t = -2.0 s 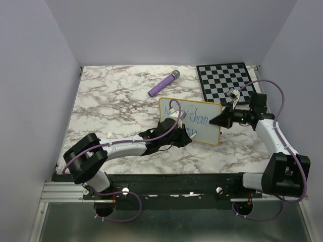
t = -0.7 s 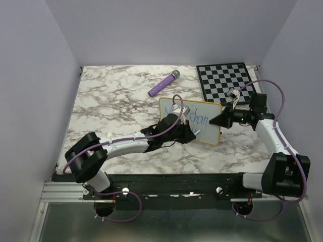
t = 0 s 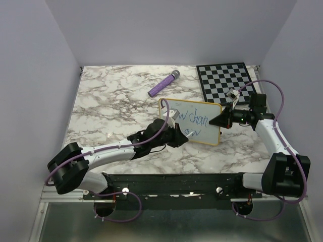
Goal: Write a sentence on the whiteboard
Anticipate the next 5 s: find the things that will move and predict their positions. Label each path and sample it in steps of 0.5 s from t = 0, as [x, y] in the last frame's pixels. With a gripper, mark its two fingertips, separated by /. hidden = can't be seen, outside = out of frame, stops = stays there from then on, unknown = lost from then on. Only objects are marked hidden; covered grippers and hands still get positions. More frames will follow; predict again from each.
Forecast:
white marker pen: [186, 137] [186, 140] [190, 140] [195, 139] [197, 139] [196, 139] [195, 138] [193, 140] [194, 142] [195, 141] [196, 140]
robot's left gripper: [187, 138]/[188, 139] [187, 141]/[188, 142] [189, 145]/[190, 145] [197, 141]/[198, 141] [198, 141]/[199, 141] [197, 140]/[198, 141] [196, 139]/[197, 139] [194, 140]/[195, 141] [195, 144]/[195, 144] [197, 142]/[198, 143] [197, 141]/[198, 142]

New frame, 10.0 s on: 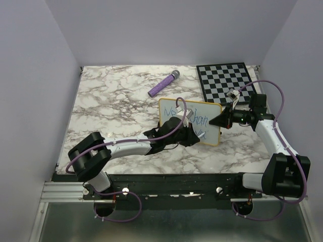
robot's left gripper: [198, 139]/[199, 139] [200, 140]/[201, 140] [201, 140]/[201, 140] [199, 143]/[200, 143] [198, 145]/[199, 146] [201, 143]/[202, 143] [202, 140]/[203, 141] [202, 141]/[203, 141] [205, 139]/[206, 140] stops

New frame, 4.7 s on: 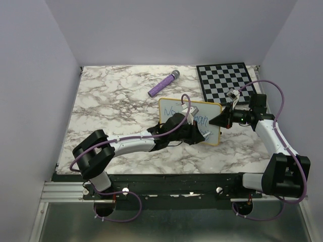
yellow-framed whiteboard: [190, 122] [190, 122] [190, 122] [190, 122] [190, 122] [190, 122] [190, 123] [190, 117] [191, 100] [184, 96] [183, 100]
white marker pen: [202, 137] [202, 138] [202, 140] [203, 142] [201, 143] [189, 139] [160, 121] [137, 111] [129, 116] stops
robot's left gripper: [203, 138]/[204, 138] [203, 139]/[204, 139] [202, 141]/[203, 141] [202, 145]/[203, 145] [204, 145]/[205, 145] [198, 144]/[198, 145] [156, 117]/[156, 117] [135, 112]/[137, 112] [130, 116]/[131, 117] stops
robot's right gripper: [210, 121]/[210, 121] [210, 121]/[210, 121] [210, 121]/[210, 121] [210, 121]/[210, 121] [210, 121]/[210, 121] [210, 121]/[210, 121] [210, 122]/[210, 122] [212, 118]/[212, 118] [213, 99]/[213, 99] [204, 97]/[204, 97] [202, 101]/[202, 101]

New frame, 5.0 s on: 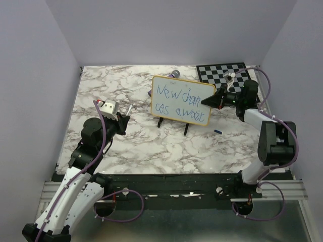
yellow-framed whiteboard: [183, 100] [182, 105] stops
robot's right gripper: [202, 101]/[202, 101] [201, 106]/[201, 106] [201, 106]/[201, 106] [202, 107]/[203, 107] [201, 111]/[206, 107] [208, 108]/[215, 100] [223, 116]/[235, 104] [224, 131]/[230, 124] [217, 135]/[222, 127] [216, 133]/[219, 128] [218, 132]/[218, 130]

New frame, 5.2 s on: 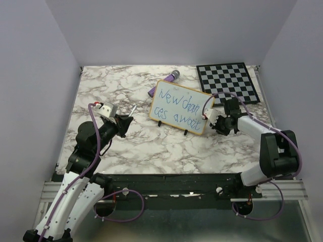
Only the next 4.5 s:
white marker pen: [130, 115] [149, 126] [164, 135] [174, 139] [184, 144] [190, 147] stops
blue marker cap: hidden hidden [208, 133] [206, 137] [204, 141] [202, 144] stops
robot's left gripper: [131, 116]/[132, 116] [148, 123]/[149, 124] [168, 140]/[169, 141] [181, 151]/[181, 152] [190, 148]/[191, 149] stops
robot's right gripper: [219, 132]/[219, 131] [215, 127]/[216, 126] [209, 133]/[210, 132] [208, 140]/[208, 139] [203, 144]/[203, 142] stops

